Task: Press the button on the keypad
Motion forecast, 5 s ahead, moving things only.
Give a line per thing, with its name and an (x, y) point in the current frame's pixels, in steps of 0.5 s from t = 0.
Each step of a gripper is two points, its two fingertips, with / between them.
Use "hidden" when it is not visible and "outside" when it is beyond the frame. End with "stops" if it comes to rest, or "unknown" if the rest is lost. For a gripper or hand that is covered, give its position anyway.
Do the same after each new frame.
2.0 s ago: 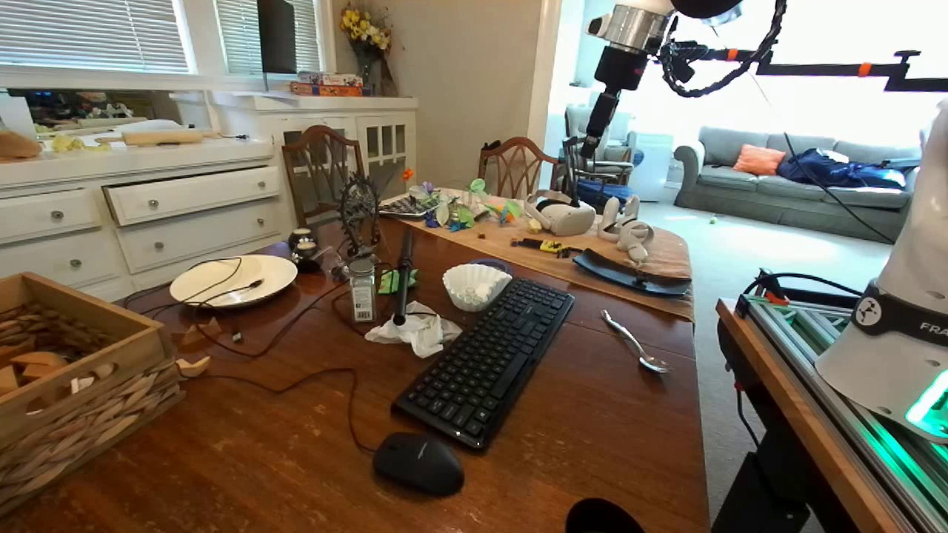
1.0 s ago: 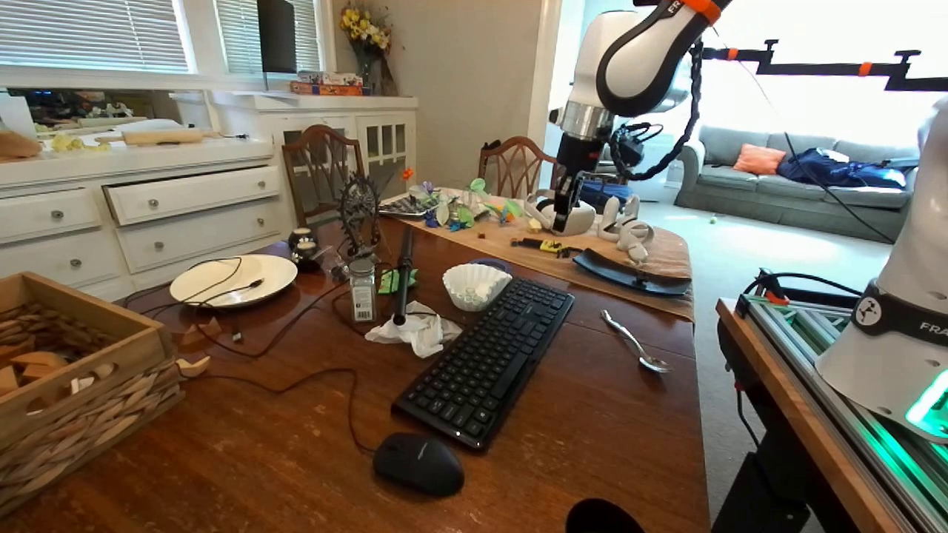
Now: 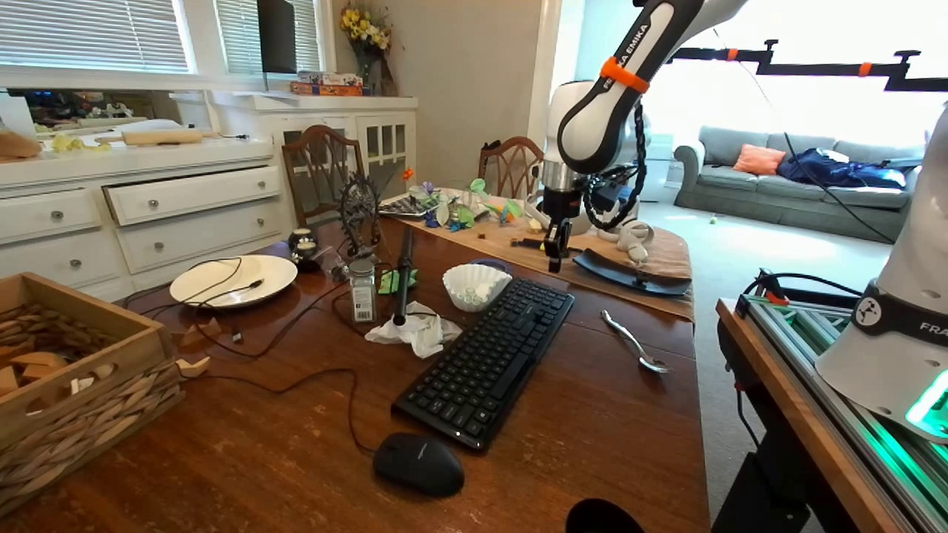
gripper: (555, 271)/(554, 272) (553, 274)/(553, 274) (553, 285)/(553, 285) (548, 289)/(548, 290) (544, 293)/(544, 293) (544, 294)/(544, 294) (544, 293)/(544, 294) (545, 288)/(544, 288) stops

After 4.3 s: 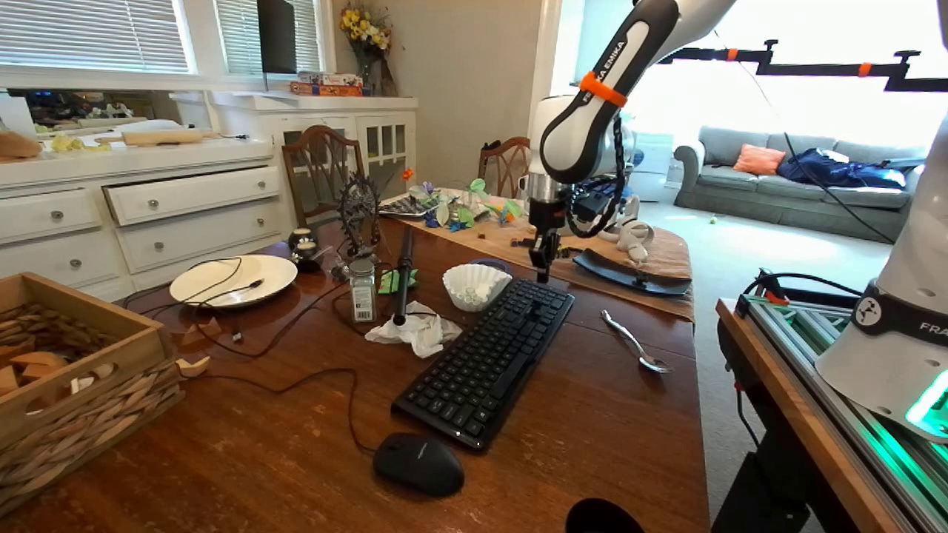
gripper: (543, 282)/(543, 282) (541, 284)/(541, 284) (539, 287)/(539, 287) (537, 290)/(537, 290) (537, 290)/(537, 290) (549, 289)/(549, 289) (569, 293)/(568, 293) stops

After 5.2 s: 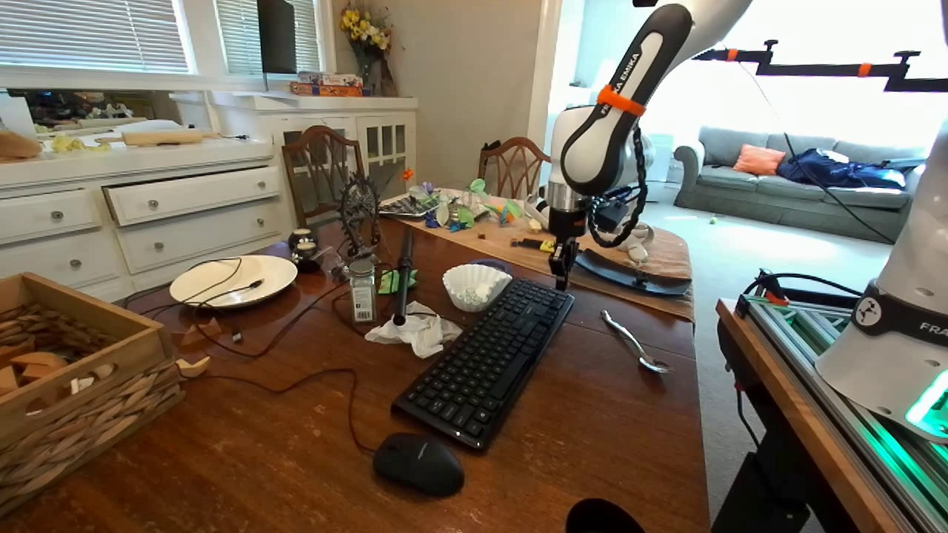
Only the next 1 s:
gripper: (561, 289)/(561, 289) (561, 271)/(557, 275) (562, 251)/(544, 261)

